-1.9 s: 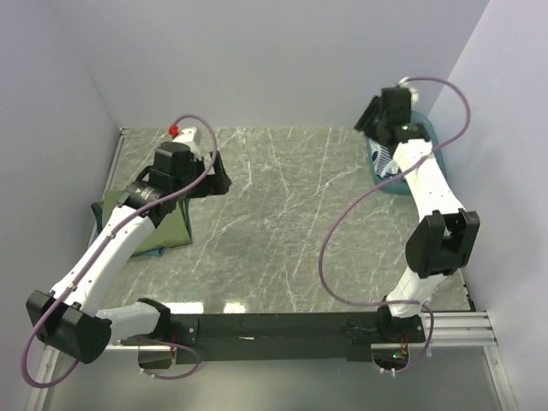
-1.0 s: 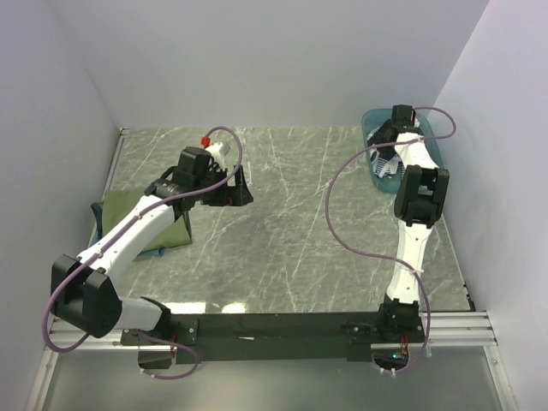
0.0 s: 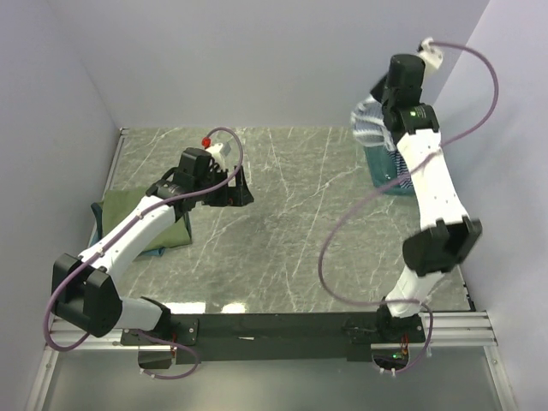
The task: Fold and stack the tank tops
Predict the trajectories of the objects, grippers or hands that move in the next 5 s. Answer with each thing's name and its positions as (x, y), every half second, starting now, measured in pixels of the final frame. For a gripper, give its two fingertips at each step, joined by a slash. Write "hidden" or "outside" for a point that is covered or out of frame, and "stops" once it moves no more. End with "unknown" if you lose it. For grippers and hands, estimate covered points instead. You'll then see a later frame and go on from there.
blue and white striped tank top: (384, 142) (334, 127) (327, 160) (323, 192) (318, 222) (298, 217) (280, 210) (277, 210) (277, 210) (277, 208) (283, 207)
robot's left gripper: (228, 199)/(253, 199) (212, 184)/(238, 183) (224, 204)/(246, 199) (278, 255)/(297, 256) (306, 246)/(323, 249) (303, 247)/(303, 247) (240, 236)/(248, 233) (250, 238)/(263, 238) (250, 251)/(261, 251) (256, 265)/(266, 268) (259, 264)/(269, 267)
robot's right gripper: (387, 84)/(387, 84) (393, 38)/(393, 38) (300, 92)/(318, 98) (339, 189)/(356, 196) (345, 238)/(360, 244) (339, 244)/(354, 250) (314, 220)/(329, 223) (299, 252)/(314, 254) (291, 259)/(300, 259) (309, 251)/(309, 251) (327, 252)/(327, 252)

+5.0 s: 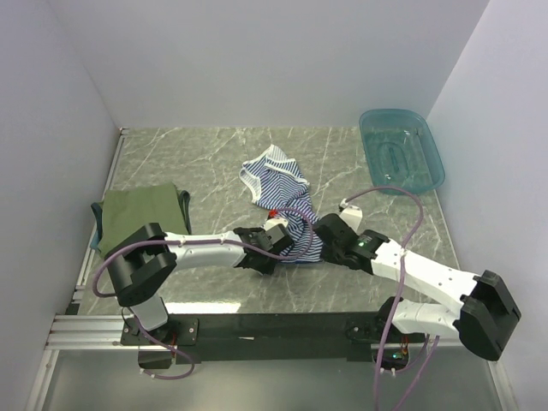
blue and white striped tank top: (283, 207) (286, 206) (288, 206) (294, 195) (297, 193) (277, 198) (279, 83) (275, 169) (274, 209) stops
robot's left gripper: (259, 264)/(269, 268) (262, 267)/(273, 272) (268, 269)/(273, 271) (257, 198)/(257, 198) (180, 144)/(180, 144) (213, 99)/(213, 99) (198, 47)/(198, 47) (214, 230)/(214, 230) (206, 245)/(215, 235) (198, 184)/(203, 179) (200, 184)/(210, 177)
robot's right gripper: (327, 252)/(327, 252) (332, 248)/(332, 248) (334, 249)/(334, 249) (351, 193)/(351, 193) (417, 132)/(417, 132) (351, 108)/(351, 108) (356, 50)/(356, 50) (338, 231)/(338, 231) (341, 242)/(350, 247) (268, 246)/(274, 246) (212, 271)/(217, 269)

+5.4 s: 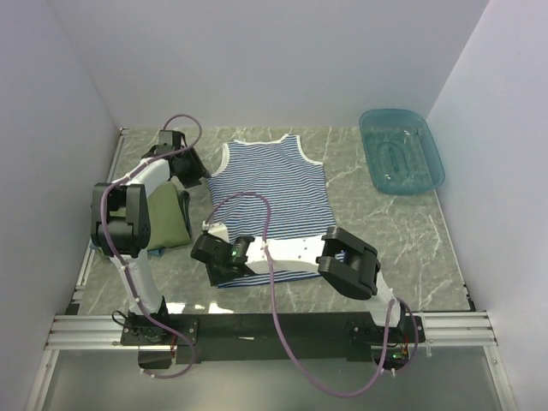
blue and white striped tank top: (274, 213) (274, 213) (274, 213) (272, 213) (257, 215) (262, 216) (267, 218) (271, 220) (273, 223) stops
robot's left gripper: (201, 183)/(211, 176) (202, 185)/(211, 178) (205, 189)/(213, 184) (206, 183)/(206, 183) (195, 166)/(195, 166) (232, 166)/(232, 166) (244, 174)/(244, 174) (251, 175)/(251, 175) (251, 172)/(260, 169) (265, 171)/(272, 169) (268, 188)/(274, 186)
robot's right gripper: (213, 280)/(220, 278) (218, 282)/(218, 282) (222, 272)/(222, 272) (222, 278)/(222, 278) (211, 273)/(211, 273) (246, 276)/(246, 276) (260, 283)/(260, 283) (265, 285)/(265, 285) (273, 276)/(284, 277) (312, 242)/(323, 246) (292, 278)/(302, 280)

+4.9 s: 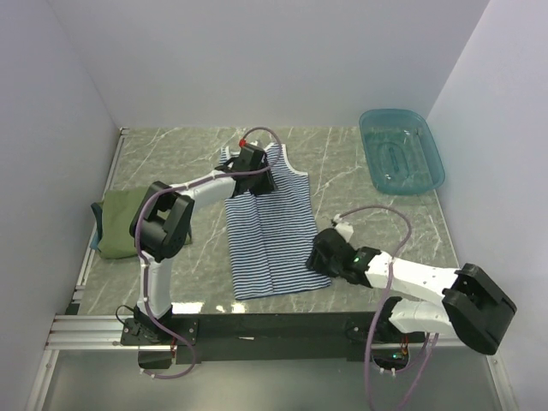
blue and white striped tank top: (273, 223) (263, 232) (259, 235) (259, 235) (259, 235) (259, 235) (259, 235) (269, 233) (274, 230) (271, 229) (266, 230)
robot's left gripper: (271, 191)/(277, 188) (254, 176)/(261, 173) (273, 254)/(282, 254) (288, 290)/(299, 293) (291, 305)/(303, 310) (290, 308)/(295, 310) (293, 309)/(293, 309) (300, 306)/(300, 306) (300, 299)/(300, 299) (271, 296)/(271, 296) (252, 298)/(252, 298)
robot's right gripper: (306, 264)/(317, 267) (280, 273)/(293, 276) (318, 204)/(327, 210) (312, 199)/(319, 203) (316, 199)/(316, 199) (314, 198)/(319, 201) (314, 198)/(318, 200) (322, 195)/(322, 195) (333, 195)/(333, 195) (297, 178)/(297, 178) (286, 184)/(286, 184)

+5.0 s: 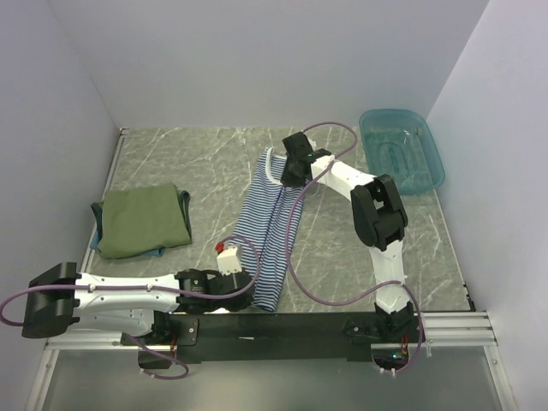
blue and white striped tank top: (266, 230) (264, 230) (263, 230) (264, 227) (268, 214) (272, 202) (274, 201) (275, 200) (276, 201) (277, 202) (271, 214)
robot's left gripper: (252, 298)/(252, 298) (246, 297)/(246, 297) (237, 289)/(248, 287) (241, 260)/(246, 259) (245, 255)/(249, 254) (257, 226)/(263, 224) (226, 237)/(240, 231) (221, 252)/(236, 245) (228, 245)/(237, 241) (239, 251)/(240, 250) (247, 284)/(247, 284)
robot's right gripper: (286, 184)/(286, 184) (283, 182)/(283, 182) (281, 179)/(289, 182) (279, 188)/(280, 188) (284, 189)/(284, 189) (283, 163)/(286, 164) (290, 154)/(304, 159) (290, 259)/(305, 261) (279, 261)/(293, 265) (285, 267)/(285, 267) (300, 292)/(300, 292)

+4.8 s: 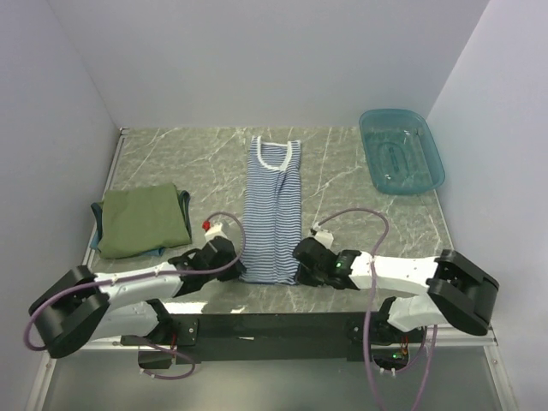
blue and white striped tank top: (272, 212) (270, 217) (271, 201) (269, 194) (269, 195) (269, 196) (269, 197) (270, 198) (271, 195) (270, 203) (270, 212)
robot's left gripper: (244, 268)/(244, 268) (248, 270)/(248, 270) (243, 213)/(243, 213) (233, 196)/(251, 185) (242, 198)/(243, 198) (252, 231)/(252, 231) (238, 226)/(248, 221) (239, 242)/(250, 235) (245, 235)/(249, 232) (245, 251)/(245, 251) (245, 255)/(245, 255)
robot's right gripper: (296, 278)/(296, 278) (298, 270)/(298, 270) (295, 210)/(295, 210) (293, 189)/(305, 192) (276, 213)/(286, 214) (285, 230)/(293, 231) (294, 230)/(306, 233) (295, 240)/(306, 244) (295, 234)/(298, 236) (297, 253)/(297, 253) (297, 256)/(297, 256)

